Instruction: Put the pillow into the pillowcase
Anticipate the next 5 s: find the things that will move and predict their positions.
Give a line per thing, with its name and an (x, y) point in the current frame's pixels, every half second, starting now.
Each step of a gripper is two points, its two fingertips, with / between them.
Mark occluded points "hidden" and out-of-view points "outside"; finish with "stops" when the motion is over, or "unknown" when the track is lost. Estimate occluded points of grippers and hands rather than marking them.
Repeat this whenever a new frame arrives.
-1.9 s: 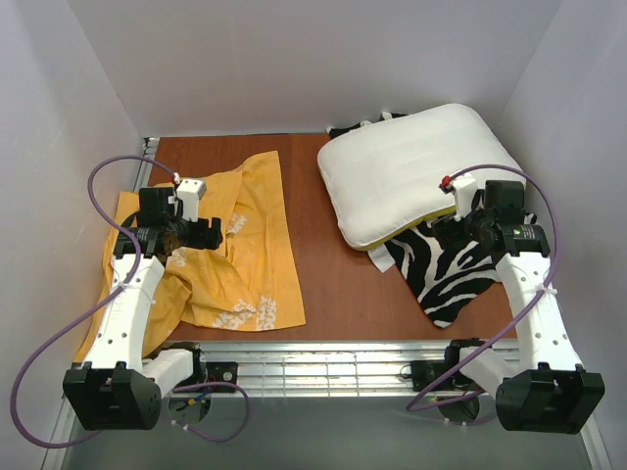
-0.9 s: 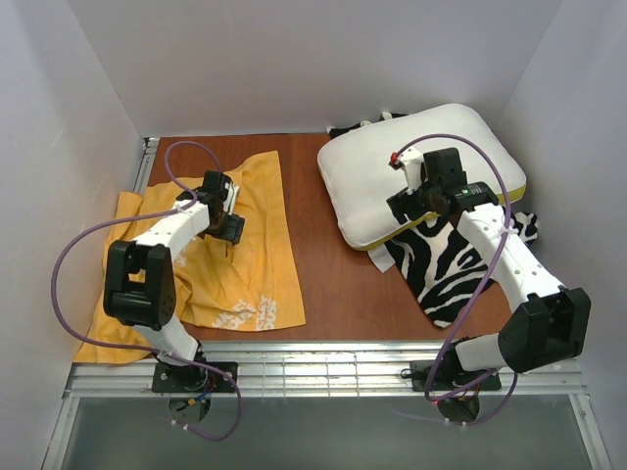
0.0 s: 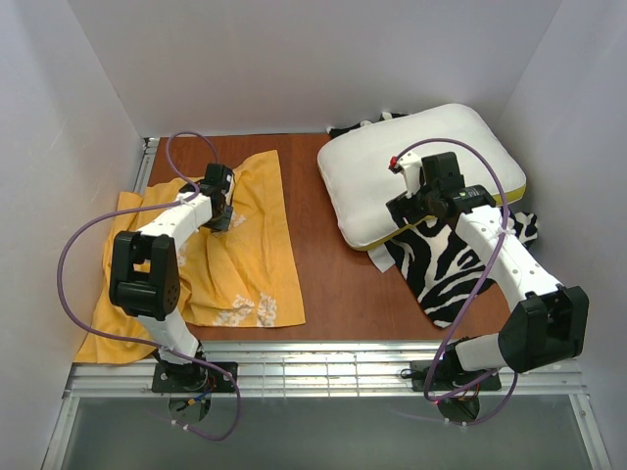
white pillow with yellow trim: (416, 172) (416, 172) (416, 172) (416, 172) (415, 167) (413, 154) (394, 153) (359, 179) (352, 211) (347, 208) (343, 205)
robot's left gripper: (205, 233)/(212, 236) (210, 243)/(218, 246) (207, 225)/(207, 225) (225, 221)/(225, 221) (233, 218)/(233, 218) (241, 214)/(241, 214) (246, 207)/(246, 207) (243, 205)/(243, 205) (236, 199)/(236, 199) (243, 206)/(243, 206) (257, 226)/(257, 226)
robot's right gripper: (395, 217)/(422, 198) (395, 220)/(422, 200) (391, 216)/(418, 196) (339, 188)/(363, 165) (334, 213)/(351, 193) (345, 176)/(345, 176) (348, 129)/(348, 129) (308, 172)/(308, 172) (279, 247)/(279, 247) (256, 239)/(256, 239) (249, 203)/(249, 203)

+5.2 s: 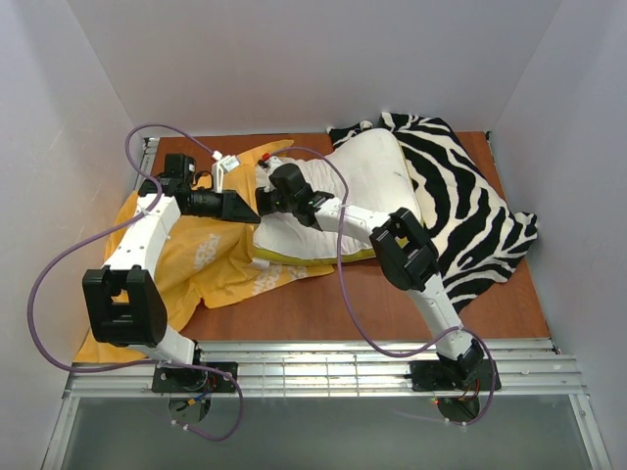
white pillow with yellow trim: (341, 204) (349, 190) (355, 192) (352, 206) (352, 212) (352, 214) (352, 217) (343, 232) (334, 235) (336, 227) (340, 218)
yellow pillowcase: (202, 241) (204, 229) (208, 233) (210, 255) (212, 267) (211, 269) (209, 272) (209, 274) (205, 275) (204, 266) (203, 257)
robot's left gripper: (263, 225)/(263, 225) (268, 233)/(268, 233) (277, 220)/(277, 220) (258, 194)/(265, 198) (242, 194)/(253, 197) (257, 193)/(263, 196) (270, 195)/(270, 195) (289, 166)/(289, 166) (288, 153)/(295, 156) (228, 181)/(247, 187) (255, 243)/(262, 243)
robot's right gripper: (246, 208)/(246, 208) (262, 189)/(262, 189) (266, 200)/(266, 200) (267, 241)/(267, 241) (267, 255)/(267, 255) (267, 261)/(267, 261) (266, 267)/(266, 267) (260, 292)/(260, 292) (261, 244)/(268, 227) (316, 252)/(324, 228) (336, 284)/(343, 262)

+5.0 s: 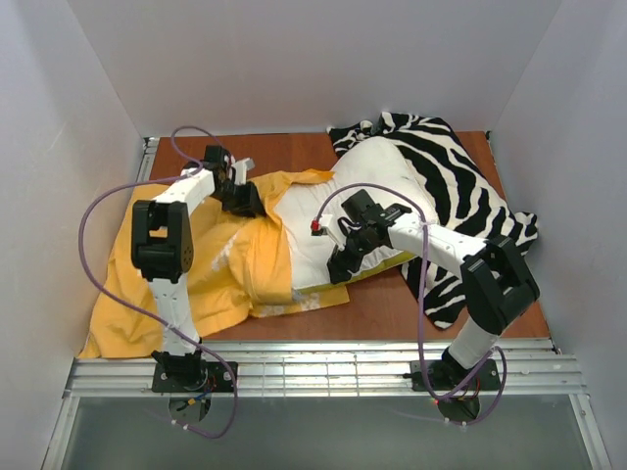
white pillow with yellow trim: (340, 217) (341, 212) (342, 207) (342, 206) (342, 206) (342, 206) (341, 208) (338, 210) (331, 210) (324, 212) (320, 213)
yellow pillowcase: (203, 257) (205, 236) (208, 216) (208, 212) (208, 212) (208, 212) (209, 211) (208, 214) (208, 218) (208, 220) (208, 224)
robot's left gripper: (262, 221)/(267, 221) (245, 179)/(263, 185) (238, 217)/(260, 224) (241, 237)/(261, 246) (242, 236)/(263, 246) (241, 240)/(261, 250) (248, 240)/(267, 252) (264, 236)/(264, 236) (296, 234)/(296, 234) (289, 234)/(289, 234) (295, 240)/(295, 241)
robot's right gripper: (333, 283)/(340, 261) (315, 248)/(326, 225) (307, 265)/(312, 241) (305, 252)/(307, 243) (316, 255)/(322, 231) (318, 240)/(318, 240) (314, 242)/(314, 242) (308, 242)/(308, 242) (296, 235)/(296, 235) (299, 226)/(299, 226) (289, 244)/(289, 244)

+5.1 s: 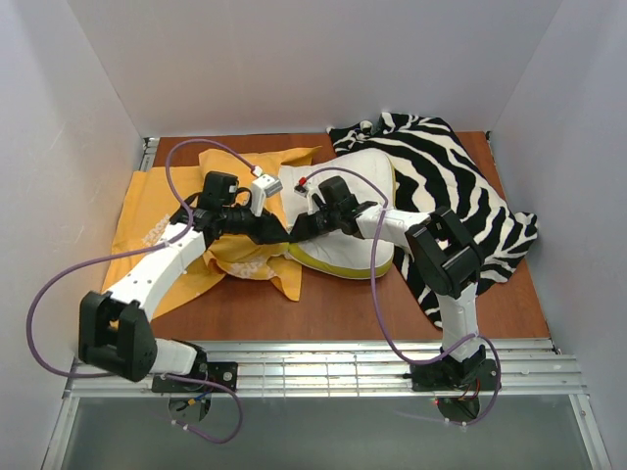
white pillow with yellow trim: (319, 213) (318, 214) (317, 215) (315, 216) (310, 221) (308, 227) (309, 235) (309, 244) (308, 259) (307, 265) (306, 267)
yellow pillowcase: (208, 225) (206, 226) (205, 226) (204, 226) (207, 235) (208, 245) (210, 255) (209, 264) (204, 272) stops
robot's left gripper: (286, 236)/(291, 245) (264, 266)/(263, 292) (258, 275)/(249, 295) (264, 269)/(264, 269) (323, 269)/(323, 269) (289, 209)/(299, 229) (260, 185)/(275, 195) (274, 206)/(276, 209) (278, 221)/(278, 221) (278, 213)/(278, 213) (271, 187)/(278, 200)
robot's right gripper: (288, 244)/(288, 244) (286, 243)/(286, 243) (286, 244)/(286, 244) (284, 245)/(284, 245) (277, 239)/(277, 239) (292, 264)/(292, 264) (300, 272)/(310, 253) (329, 221)/(342, 197) (315, 199)/(324, 175) (312, 227)/(319, 208) (314, 200)/(314, 200)

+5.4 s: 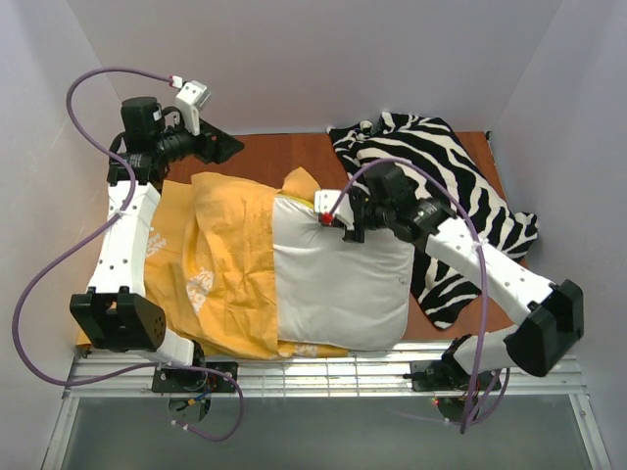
white pillow with yellow trim: (306, 269) (306, 280) (306, 285) (306, 274) (306, 241) (306, 229) (307, 240) (308, 255) (309, 271) stops
yellow pillowcase: (201, 267) (198, 273) (197, 278) (199, 271) (204, 250) (206, 236) (210, 241) (215, 251) (220, 260) stops
robot's left gripper: (226, 131)/(247, 153) (260, 178)/(269, 203) (291, 232)/(289, 250) (283, 215)/(283, 215) (278, 193)/(278, 193) (280, 187)/(280, 187) (238, 148)/(262, 185) (255, 172)/(273, 204) (252, 210)/(265, 239) (240, 211)/(258, 242) (258, 239)/(258, 239)
robot's right gripper: (322, 219)/(322, 219) (321, 236)/(321, 236) (314, 244)/(314, 244) (299, 212)/(304, 170) (295, 212)/(298, 172) (300, 213)/(301, 177) (309, 227)/(309, 226) (305, 246)/(305, 245) (306, 253)/(305, 253) (308, 261)/(308, 260) (306, 261)/(306, 260)

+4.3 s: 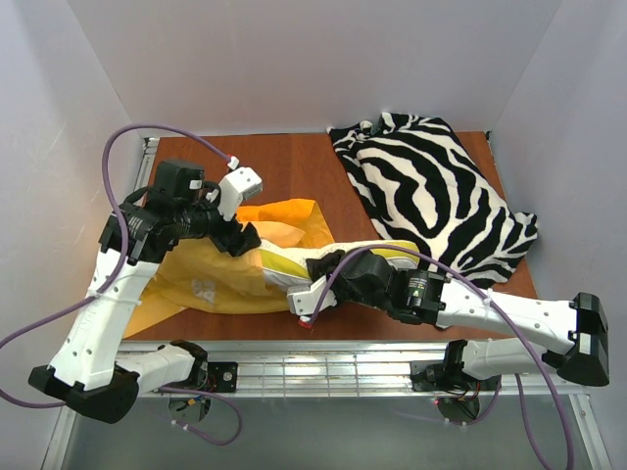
white pillow with yellow trim: (310, 274) (309, 273) (312, 257) (319, 238) (318, 233) (314, 232) (319, 205) (304, 239) stops
yellow pillowcase: (220, 261) (220, 263) (235, 237) (244, 226) (243, 227) (239, 228) (246, 204) (239, 218) stops
robot's left gripper: (244, 215)/(260, 246) (253, 238)/(253, 239) (301, 211)/(301, 211) (297, 199)/(297, 199) (313, 198)/(313, 198) (336, 189)/(341, 196) (185, 103)/(220, 115) (237, 197)/(259, 216) (300, 213)/(311, 237) (306, 214)/(306, 214) (315, 238)/(315, 238)
robot's right gripper: (307, 259)/(307, 258) (308, 261)/(308, 261) (295, 242)/(295, 242) (320, 223)/(320, 222) (300, 223)/(300, 222) (301, 235)/(301, 235) (316, 181)/(316, 180) (326, 232)/(326, 232) (317, 231)/(317, 231) (313, 224)/(313, 224) (311, 201)/(312, 202)

